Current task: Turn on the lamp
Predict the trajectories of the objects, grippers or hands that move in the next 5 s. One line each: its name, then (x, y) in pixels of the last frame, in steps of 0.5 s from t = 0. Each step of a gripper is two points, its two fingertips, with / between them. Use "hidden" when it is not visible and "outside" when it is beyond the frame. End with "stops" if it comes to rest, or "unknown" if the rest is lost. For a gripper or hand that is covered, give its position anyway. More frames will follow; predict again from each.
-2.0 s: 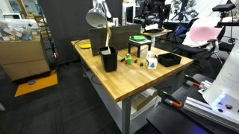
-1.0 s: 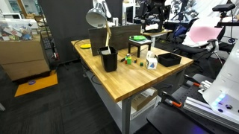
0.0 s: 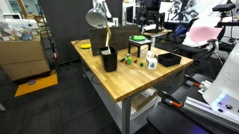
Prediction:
gripper: (155, 33)/(141, 33) (153, 31)/(139, 31) (144, 29)/(132, 30) (141, 29)/(130, 31) (141, 29)/(130, 30) (140, 26)/(131, 29) (139, 27)/(130, 30) (136, 26)/(127, 29) (134, 30)/(127, 35) stops

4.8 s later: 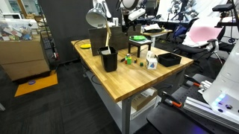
gripper: (134, 31)/(127, 35) (131, 30)/(126, 35) (128, 35)/(124, 39) (126, 36)/(122, 40) (126, 40)/(122, 44) (126, 40)/(121, 43) (123, 40)/(119, 43) (123, 46)/(120, 49) (122, 51)/(121, 51) (122, 54)/(122, 54) (121, 56)/(121, 56)

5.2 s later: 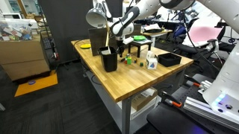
gripper: (121, 57)/(121, 57) (122, 58)/(122, 58) (122, 58)/(122, 58) (122, 59)/(122, 60) (122, 59)/(122, 59) (122, 58)/(122, 58) (122, 59)/(122, 59) (122, 59)/(122, 59) (121, 54)/(121, 54) (121, 47)/(121, 47) (127, 40)/(127, 40)

